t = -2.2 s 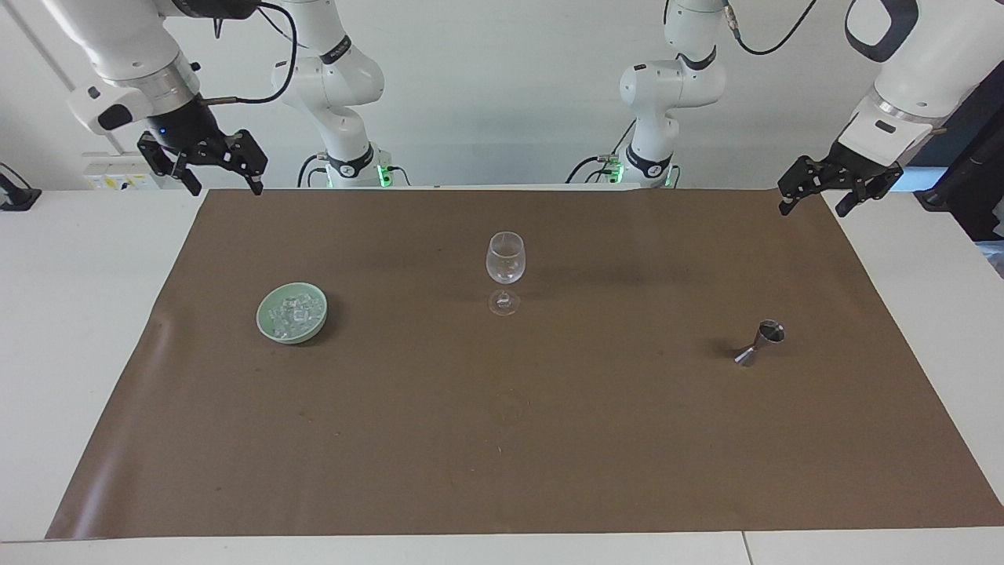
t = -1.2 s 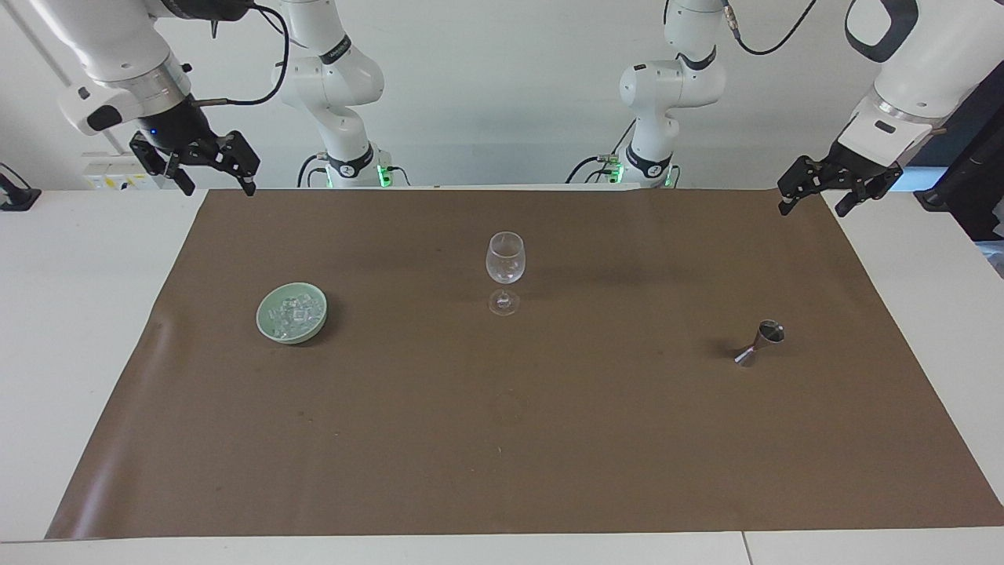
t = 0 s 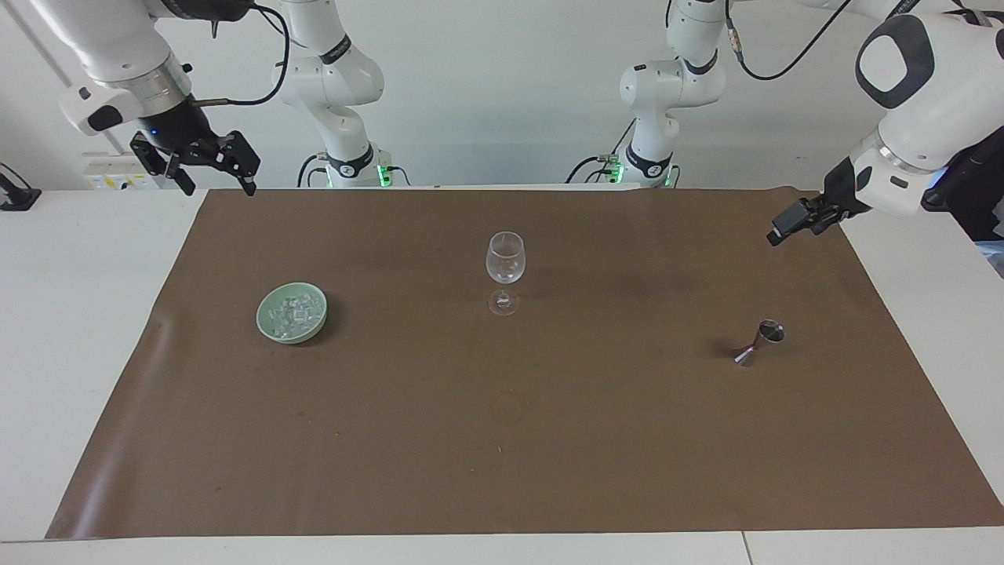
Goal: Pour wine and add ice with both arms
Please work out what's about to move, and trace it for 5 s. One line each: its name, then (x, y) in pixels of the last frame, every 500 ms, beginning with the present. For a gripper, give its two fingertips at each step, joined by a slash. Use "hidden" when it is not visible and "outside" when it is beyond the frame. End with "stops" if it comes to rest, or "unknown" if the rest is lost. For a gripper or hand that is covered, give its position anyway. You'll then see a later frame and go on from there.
steel jigger: (759, 342) (759, 342) (759, 342) (759, 342) (759, 342) (759, 342) (759, 342) (759, 342) (759, 342) (758, 342) (737, 308)
robot's left gripper: (775, 241)/(814, 230) (793, 286)/(808, 258) (805, 340)/(807, 304) (810, 367)/(806, 330) (794, 354)/(779, 318) (797, 358)/(772, 321) (782, 363)/(754, 326) (770, 366)/(743, 331) (769, 364)/(743, 333) (755, 354)/(748, 346) (752, 331)/(745, 322)

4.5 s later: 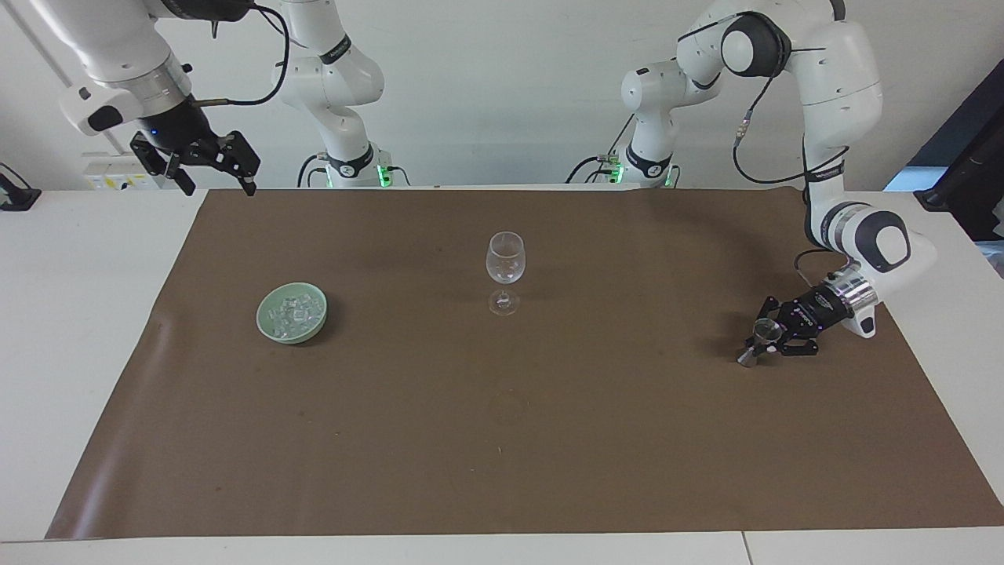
steel jigger: (758, 342) (735, 305) (707, 267) (631, 224) (572, 224) (553, 235) (550, 243) (547, 246) (544, 246) stops
robot's left gripper: (755, 354)/(748, 346) (752, 327)/(745, 318) (698, 277)/(695, 268) (624, 237)/(624, 228) (560, 235)/(562, 226) (549, 249)/(549, 241) (546, 256)/(547, 248) stops
robot's right gripper: (193, 191)/(250, 192) (193, 191)/(250, 192) (193, 192)/(250, 192) (193, 192)/(250, 192) (193, 192)/(250, 192) (195, 192)/(252, 192) (197, 192)/(254, 192) (198, 192)/(255, 192) (203, 192)/(260, 192) (217, 194)/(274, 191) (221, 198)/(277, 195)

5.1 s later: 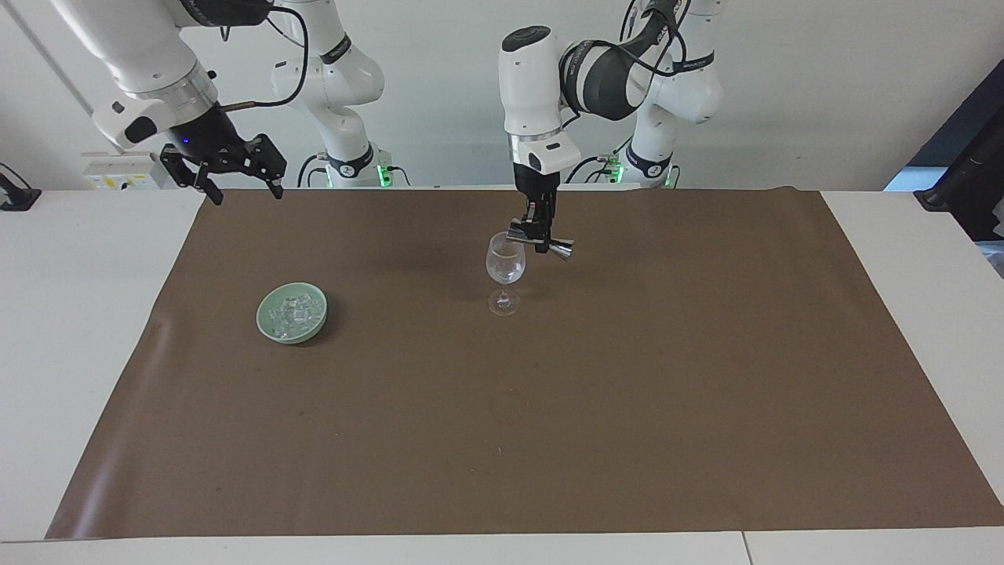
steel jigger: (540, 240) (540, 241) (556, 248) (577, 258) (647, 278) (702, 296) (732, 318) (750, 333) stops
robot's left gripper: (542, 252)/(545, 246) (542, 251)/(545, 245) (551, 257)/(552, 250) (576, 270)/(576, 262) (648, 291)/(645, 282) (699, 313)/(694, 304) (728, 332)/(722, 323) (746, 347)/(739, 338) (748, 349)/(742, 340) (761, 357)/(737, 327) (776, 348)/(755, 312)
robot's right gripper: (221, 201)/(278, 195) (230, 225)/(286, 217) (240, 255)/(294, 241) (256, 299)/(304, 287) (270, 301)/(307, 295) (277, 312)/(310, 308) (282, 316)/(312, 313) (285, 316)/(312, 313) (286, 320)/(312, 317) stops

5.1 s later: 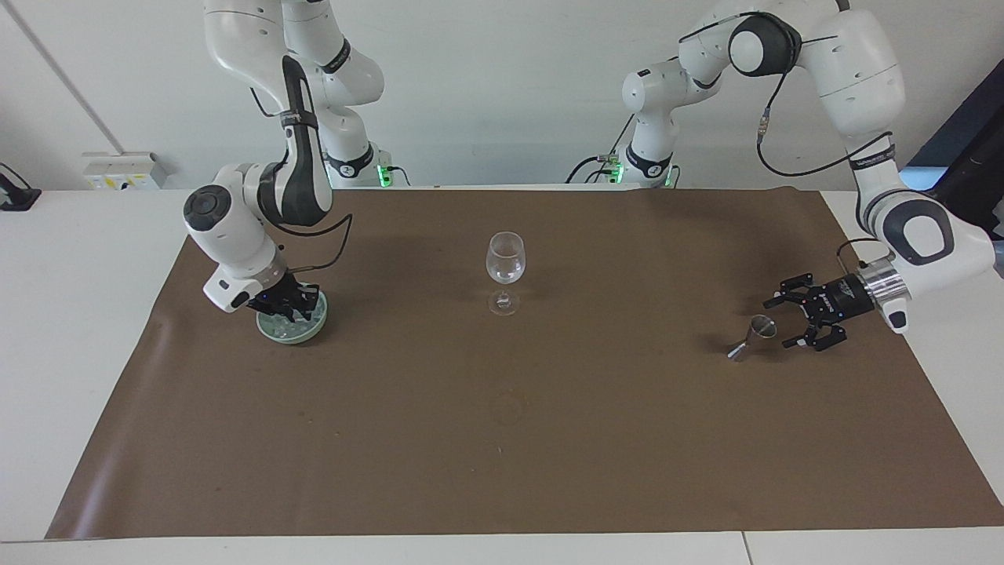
clear ice cube: (300, 315) (299, 302) (350, 258) (465, 213) (513, 222) (508, 235) (507, 268) stops
robot's left gripper: (784, 345)/(766, 308) (813, 342)/(803, 305) (835, 312)/(836, 281) (819, 269)/(848, 254) (795, 250)/(839, 242) (762, 238)/(809, 234) (761, 232)/(808, 230) (766, 231)/(815, 229) stops
robot's right gripper: (294, 320)/(307, 318) (292, 309)/(305, 307) (339, 260)/(354, 259) (465, 212)/(481, 212) (508, 230)/(523, 230) (502, 244)/(516, 244) (499, 241)/(515, 241) (488, 238)/(511, 239) (378, 230)/(433, 229) (256, 214)/(315, 212) (208, 205)/(267, 201)

